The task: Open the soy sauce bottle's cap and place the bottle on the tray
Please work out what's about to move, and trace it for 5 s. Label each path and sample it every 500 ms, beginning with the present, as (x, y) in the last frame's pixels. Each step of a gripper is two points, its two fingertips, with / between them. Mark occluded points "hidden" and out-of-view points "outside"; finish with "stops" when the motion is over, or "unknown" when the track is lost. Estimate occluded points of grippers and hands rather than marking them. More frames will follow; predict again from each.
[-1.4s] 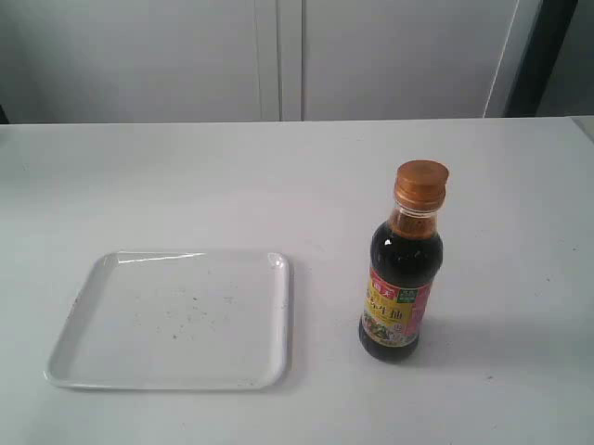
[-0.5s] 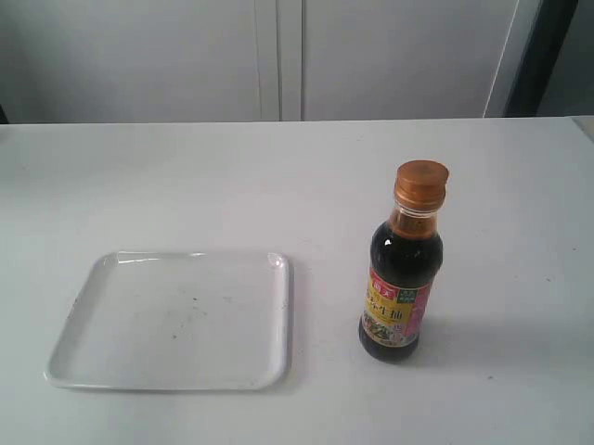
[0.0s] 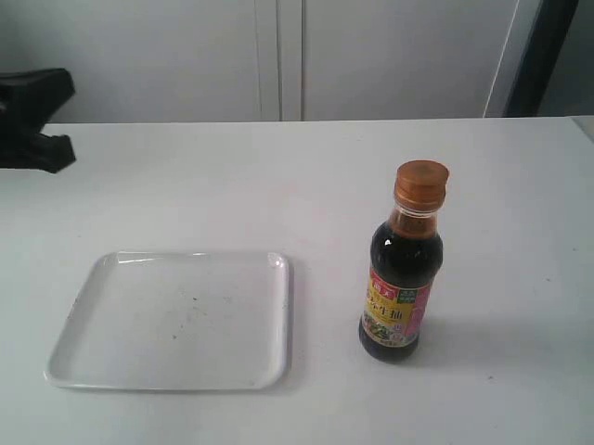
robot's left gripper: (75, 73)/(78, 73) (225, 96)/(228, 98) (277, 86)/(332, 132) (315, 72)/(368, 106) (388, 112)/(442, 164) (436, 149)/(493, 209) (448, 146)/(503, 202) (447, 137)/(504, 199) (430, 121)/(488, 178) (428, 174)/(479, 229) (426, 216)/(472, 272)

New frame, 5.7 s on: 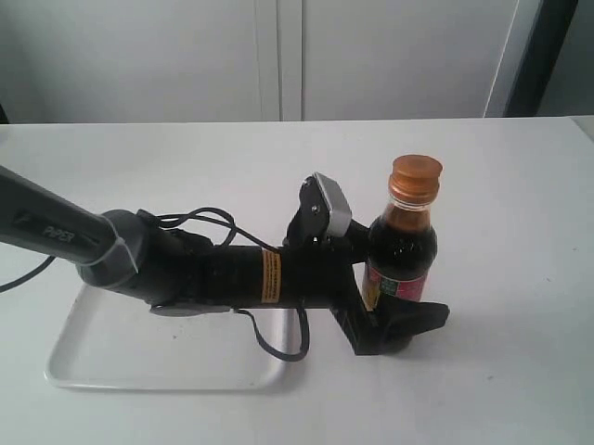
robot's left gripper: (418, 255)/(459, 314) (422, 262)/(450, 306) stops
robot's right gripper: outside outside outside outside outside outside (487, 233)/(487, 233) (438, 221)/(438, 221) (427, 189)/(427, 189) (437, 157)/(438, 157) (440, 158)/(440, 158)

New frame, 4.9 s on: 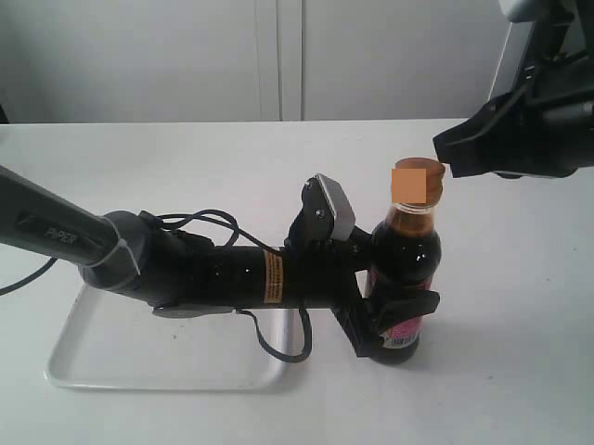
soy sauce bottle with orange flip cap: (404, 264) (404, 264) (403, 263) (403, 260) (406, 258) (408, 260) (408, 261) (408, 261) (408, 261) (397, 247) (378, 153)
robot's left gripper: (421, 261)/(450, 304) (421, 261)/(450, 304) (421, 261)/(450, 304) (419, 258)/(449, 299) (421, 261)/(450, 305) (424, 263)/(450, 312) (425, 264)/(451, 314) (425, 264)/(451, 314) (425, 263)/(451, 313) (416, 247)/(445, 295) (396, 161)/(434, 200)
robot's right gripper: (439, 151)/(439, 151) (452, 208)/(452, 208) (420, 204)/(420, 204) (418, 150)/(418, 150) (424, 104)/(424, 104) (490, 94)/(490, 94) (585, 220)/(585, 220) outside outside outside outside

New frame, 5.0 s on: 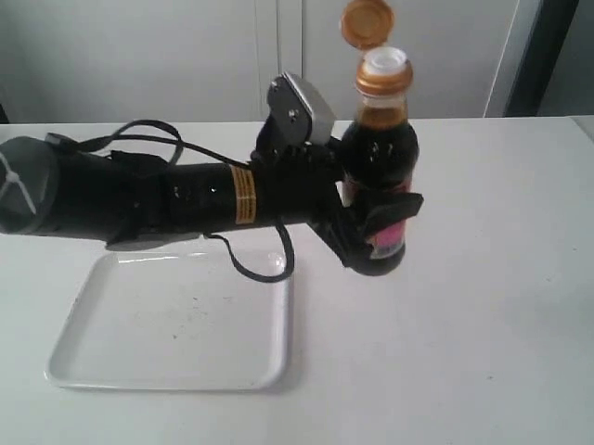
soy sauce bottle with orange flip cap: (378, 153) (300, 143) (230, 144) (194, 188) (175, 219) (164, 229) (163, 233) (162, 235) stops
robot's left gripper: (396, 161)/(434, 200) (318, 136)/(351, 161) (258, 145)/(289, 173) (223, 186)/(252, 218) (201, 219)/(232, 253) (183, 227)/(218, 259) (184, 230)/(219, 259) (183, 225)/(221, 252) (161, 176)/(213, 204) (138, 135)/(200, 163) (114, 99)/(181, 120)

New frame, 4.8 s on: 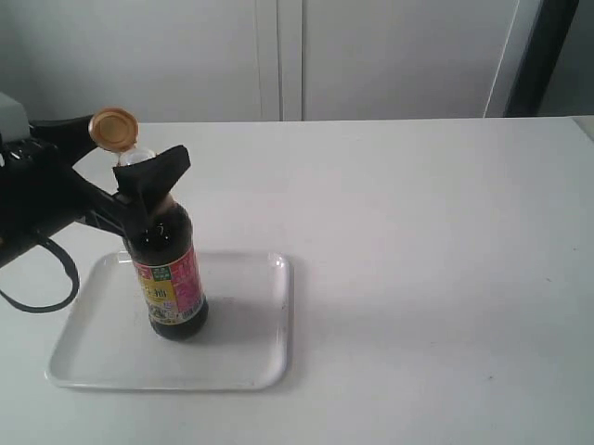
robot's left gripper: (121, 119)/(187, 141) (102, 61)/(173, 82) (98, 16)/(162, 31) (71, 45)/(75, 46) outside outside outside outside outside outside outside

